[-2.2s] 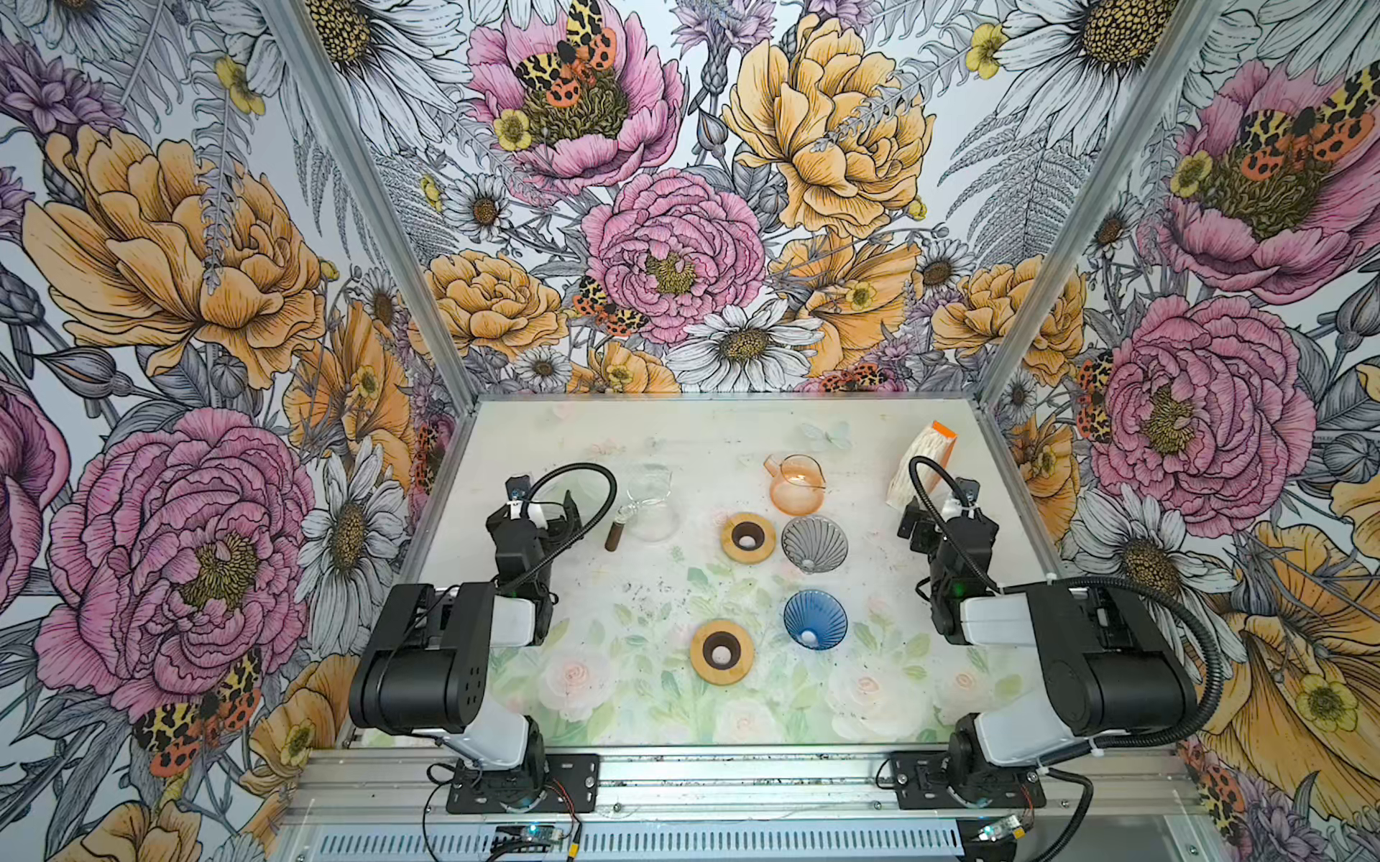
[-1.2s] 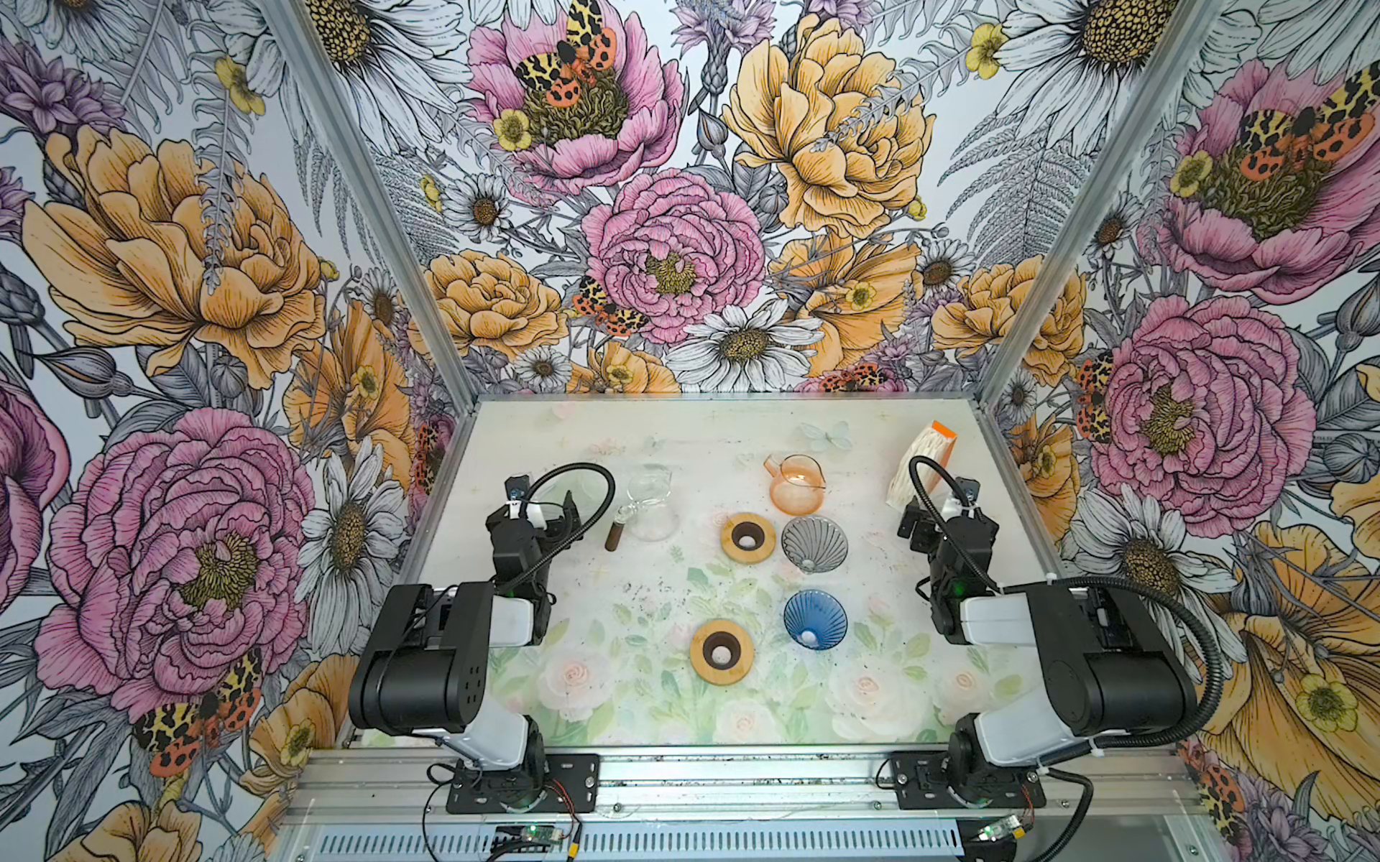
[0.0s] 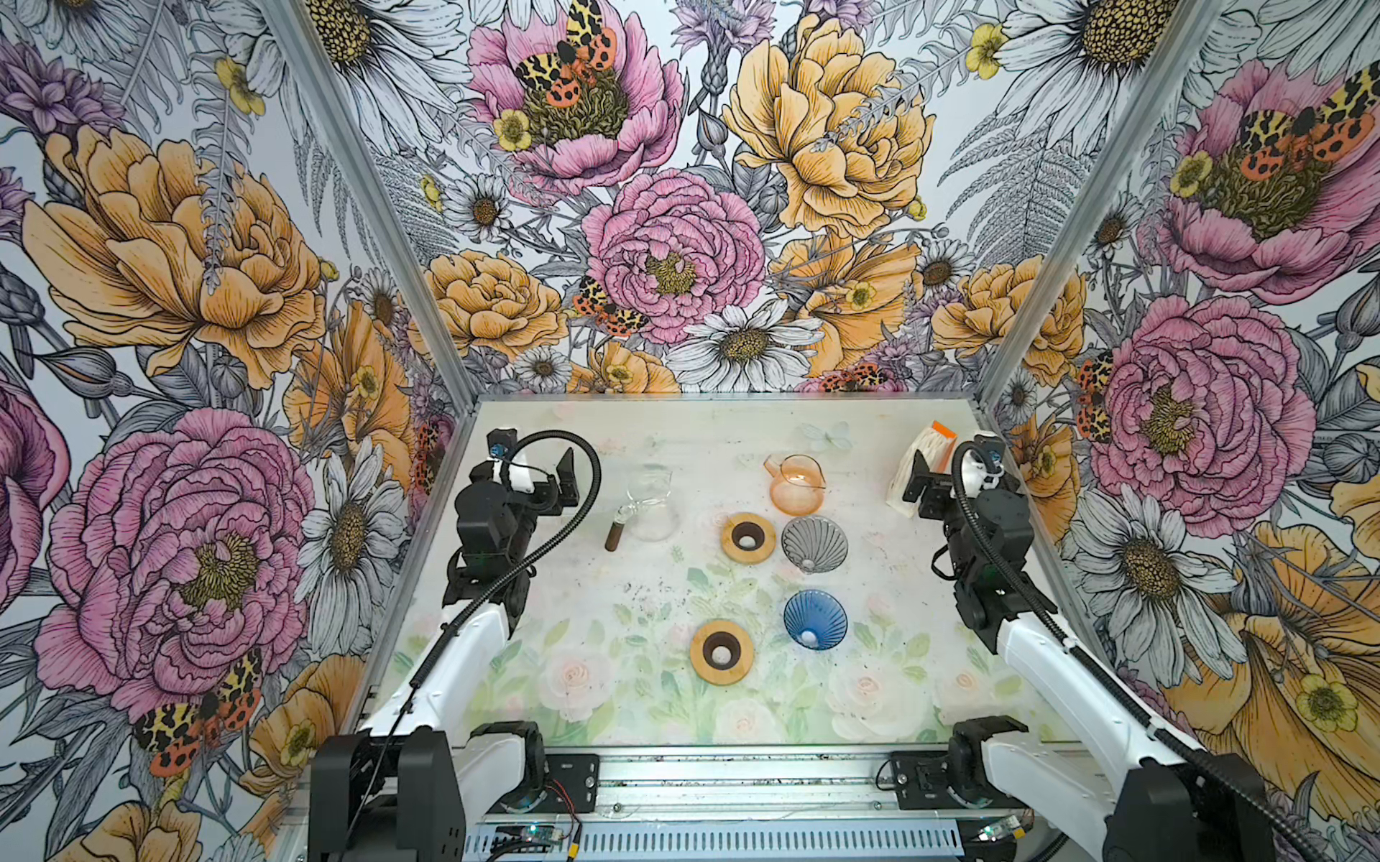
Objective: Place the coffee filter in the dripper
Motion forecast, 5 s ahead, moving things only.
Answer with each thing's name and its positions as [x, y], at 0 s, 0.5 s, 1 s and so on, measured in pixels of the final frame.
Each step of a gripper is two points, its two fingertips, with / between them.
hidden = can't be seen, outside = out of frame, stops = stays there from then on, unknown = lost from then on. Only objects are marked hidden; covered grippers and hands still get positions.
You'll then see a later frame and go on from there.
clear glass carafe with brown handle: [647, 504] [647, 504] [647, 504] [647, 504] [647, 504] [647, 504] [647, 504] [645, 504] [641, 503] [647, 514] [655, 538]
robot's left gripper: [512, 451]/[572, 452] [547, 467]/[600, 480] [594, 506]/[637, 529] [606, 507]/[641, 529] [614, 512]/[637, 527] [613, 512]/[630, 522] [615, 517]/[628, 524] [618, 522]/[627, 527] [617, 521]/[627, 527] [628, 537]/[636, 545] [626, 567]/[633, 576]
robot's right gripper: [917, 453]/[980, 461] [866, 458]/[921, 453] [809, 487]/[858, 475] [795, 494]/[842, 480] [796, 494]/[844, 481] [796, 493]/[845, 482] [793, 496]/[842, 484] [798, 492]/[848, 482] [801, 489]/[851, 478] [799, 490]/[850, 479] [788, 501]/[837, 487]

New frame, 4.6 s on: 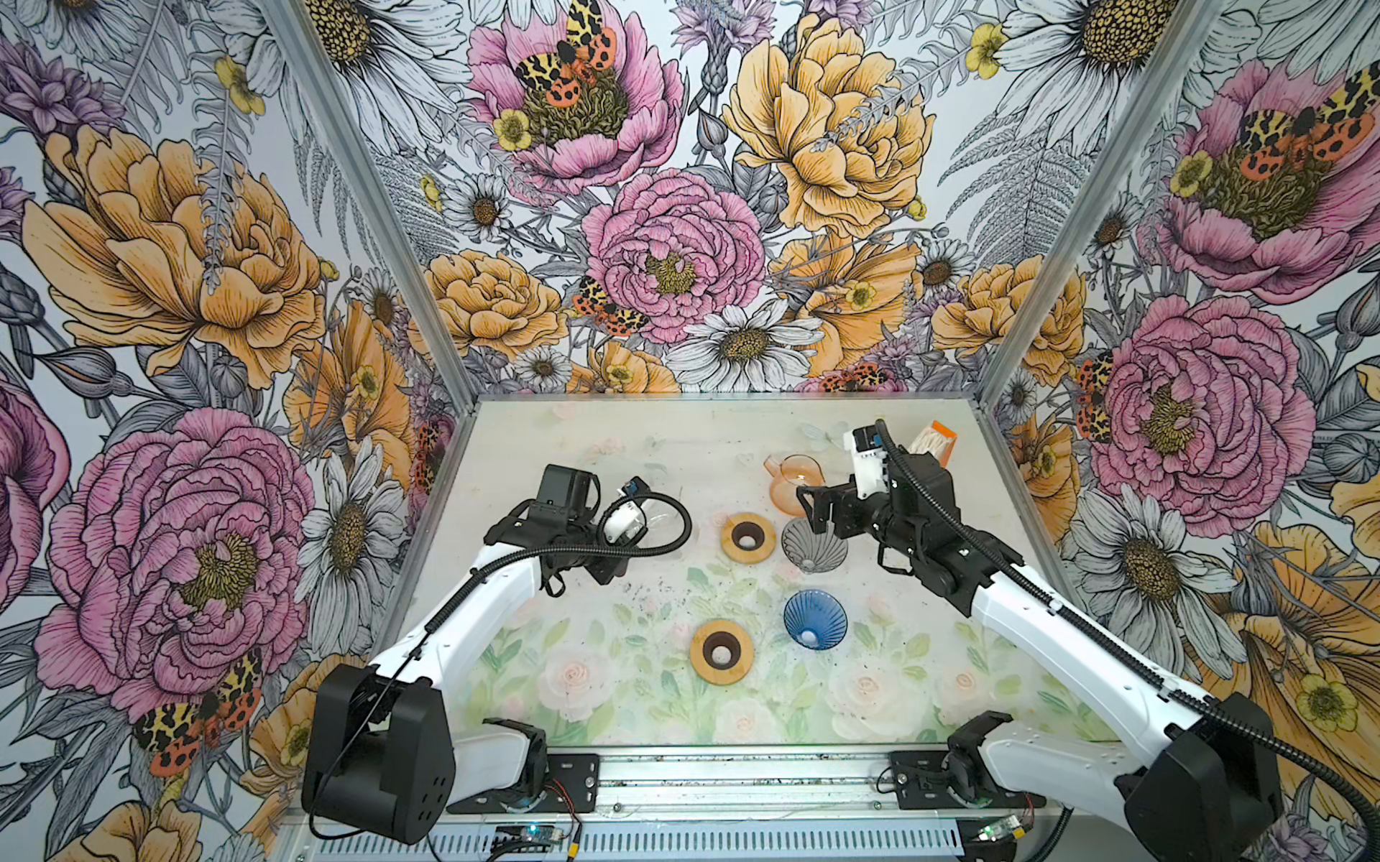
clear glass carafe with brown handle: [649, 517] [656, 543] [657, 553] stops
robot's left gripper: [628, 543]/[636, 552] [626, 570]/[632, 579] [622, 565]/[632, 579] [614, 532]/[639, 563] [587, 496]/[636, 533] [535, 538]/[594, 548] [521, 547]/[580, 547] stops
robot's right gripper: [798, 491]/[848, 480] [783, 505]/[830, 490] [770, 521]/[816, 500] [767, 521]/[813, 494] [742, 567]/[780, 532] [728, 614]/[755, 572] [724, 635]/[743, 596] [725, 653]/[739, 615] [723, 656]/[735, 623] stops

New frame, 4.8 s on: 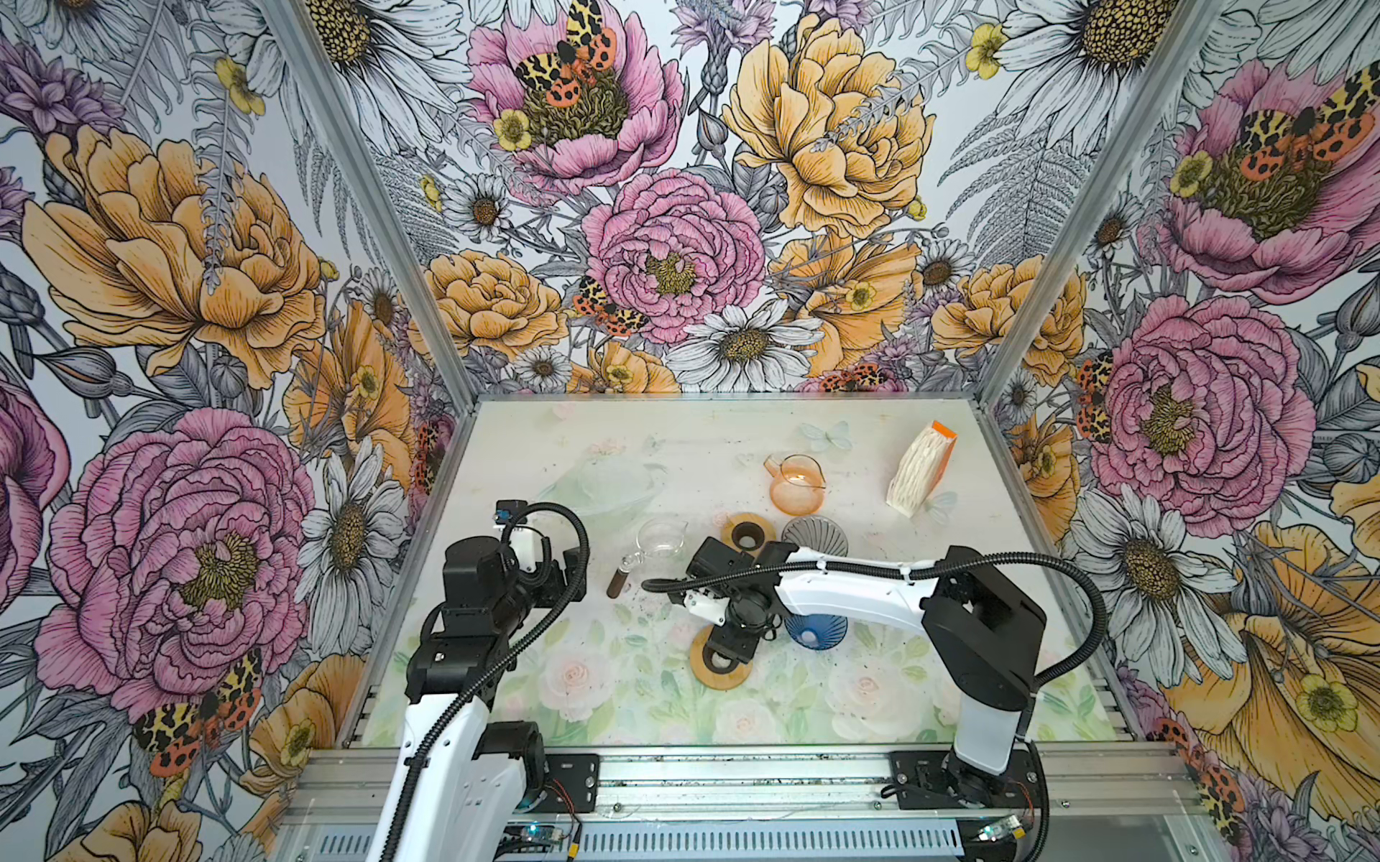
wooden ring dripper holder: [720, 655] [720, 659] [718, 640] [722, 612] [684, 552] [673, 540] [663, 530] stops
robot's left gripper: [530, 551]/[587, 550] [533, 551]/[589, 551] [538, 552]/[593, 553] [537, 539]/[594, 543] [541, 511]/[598, 529] [547, 515]/[602, 534] [549, 520]/[604, 539] [550, 525]/[604, 544] stops
robot's right gripper: [723, 655]/[734, 629] [723, 648]/[731, 630] [722, 628]/[730, 613] [729, 598]/[739, 584] [693, 540]/[705, 526] [675, 521]/[688, 511] [674, 519]/[687, 510] [672, 521]/[686, 513] [670, 525]/[689, 514] [670, 526]/[692, 514] [666, 509]/[691, 497]

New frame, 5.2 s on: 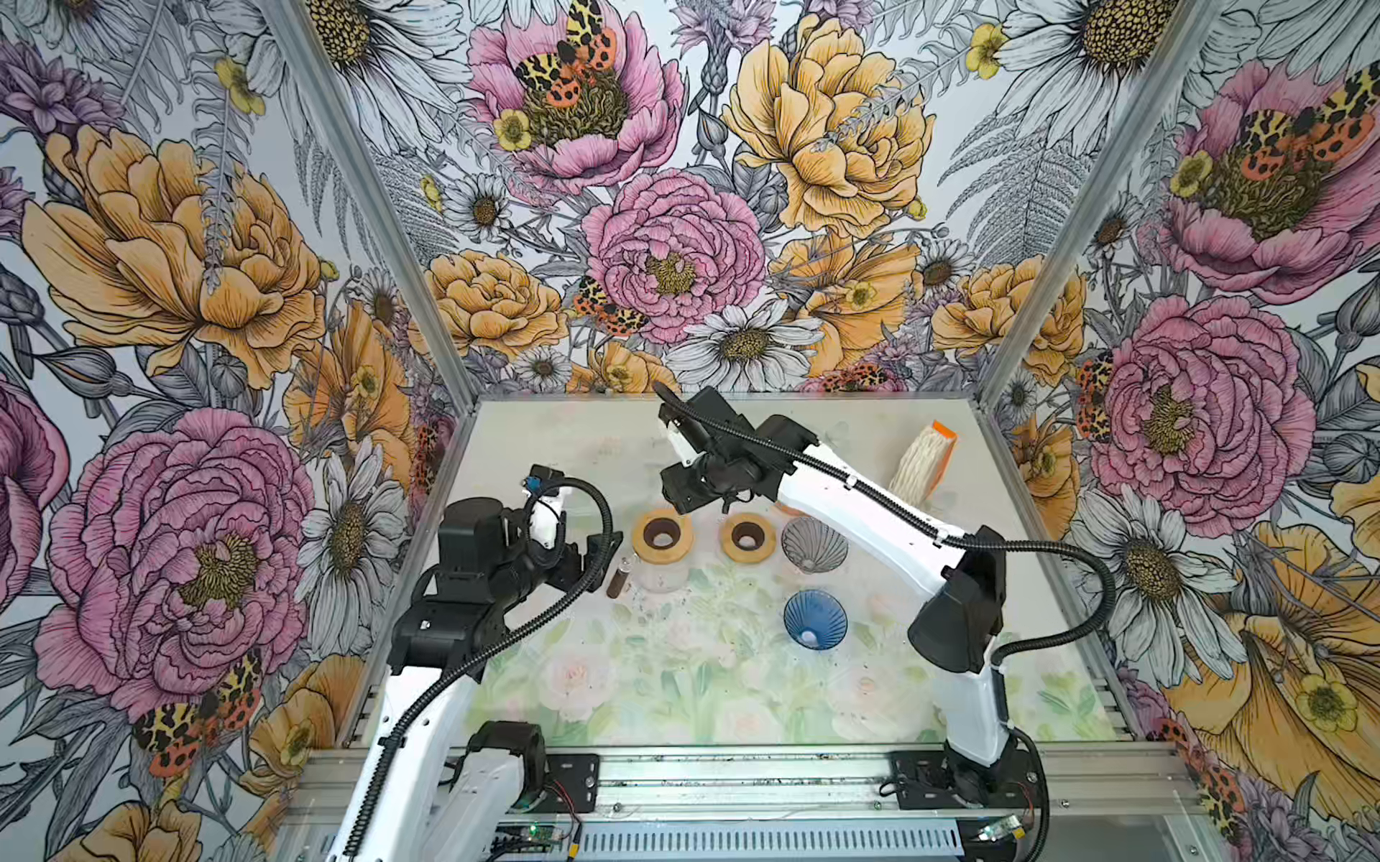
blue ribbed cone dripper: [815, 618] [815, 618] [815, 618] [815, 618] [815, 618] [814, 618] [813, 618] [813, 616] [774, 575] [734, 533] [697, 499]
robot's left gripper: [568, 516]/[621, 537] [600, 513]/[650, 541] [649, 523]/[693, 561] [682, 546]/[722, 585] [686, 553]/[727, 589] [683, 555]/[725, 590] [683, 555]/[726, 590] [682, 554]/[725, 589] [679, 532]/[724, 568] [627, 504]/[679, 532] [573, 504]/[629, 517]
robot's right gripper: [668, 492]/[694, 480] [730, 490]/[759, 481] [811, 531]/[840, 532] [828, 598]/[856, 604] [827, 618]/[851, 623] [822, 620]/[838, 624] [825, 621]/[834, 623] [832, 619]/[834, 620] [815, 593]/[817, 592] [770, 533]/[772, 533] [714, 490]/[715, 489]

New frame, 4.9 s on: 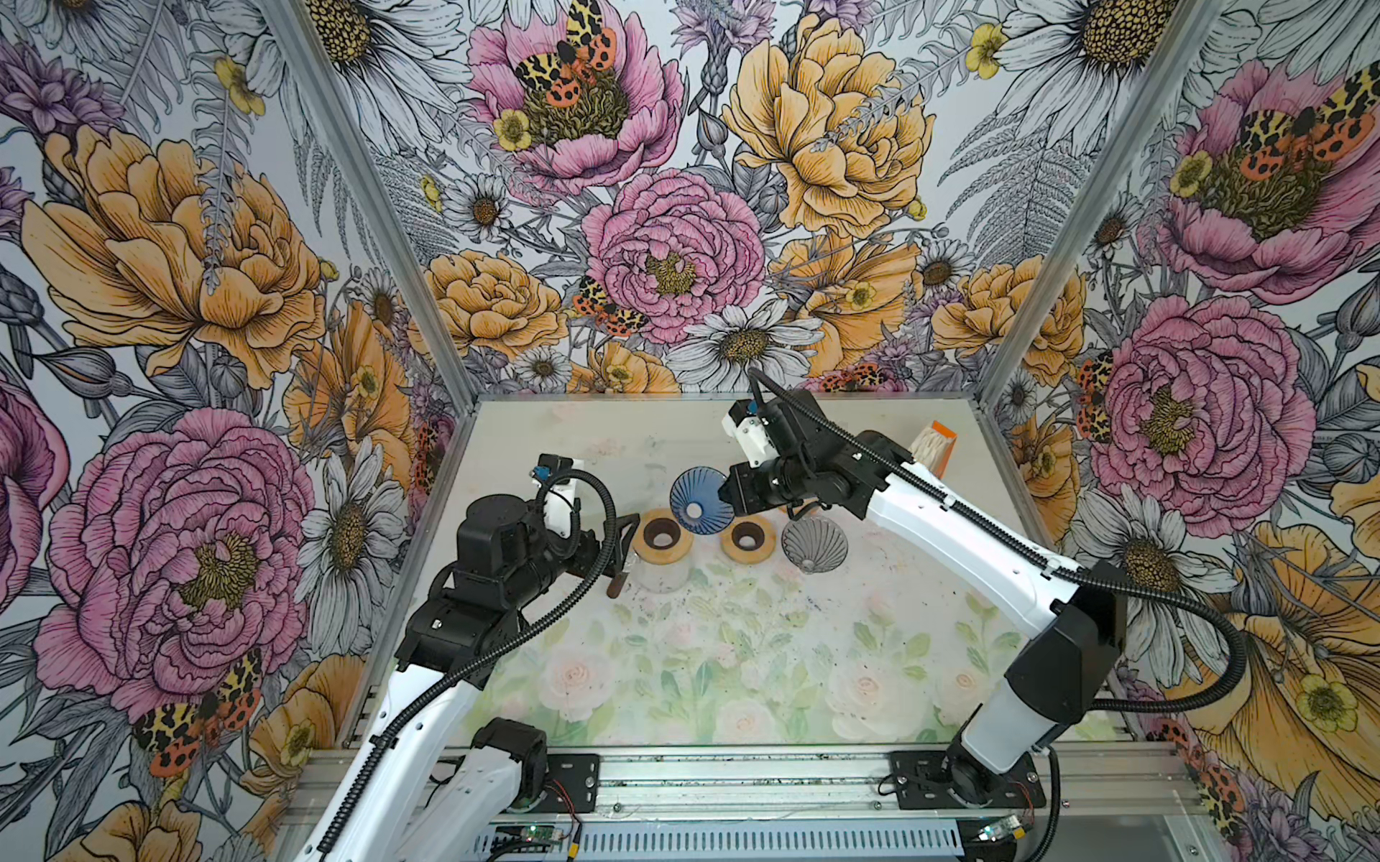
blue ribbed cone dripper: [703, 500] [677, 498] [666, 511] [668, 523] [679, 532] stops
robot's left gripper: [581, 503]/[637, 518] [560, 512]/[615, 520] [562, 518]/[617, 526] [562, 518]/[617, 526] [572, 521]/[625, 530] [578, 515]/[629, 525] [580, 502]/[632, 508] [603, 522]/[650, 520] [615, 533]/[650, 529] [626, 539]/[652, 535] [631, 536]/[651, 533]
robot's right gripper: [721, 494]/[723, 494] [694, 493]/[696, 493] [685, 507]/[687, 507] [684, 518]/[686, 518] [699, 527]/[701, 527] [692, 537]/[698, 535] [689, 521]/[706, 516] [708, 510]/[723, 505] [703, 516]/[716, 512] [702, 524]/[711, 522] [698, 532]/[706, 530]

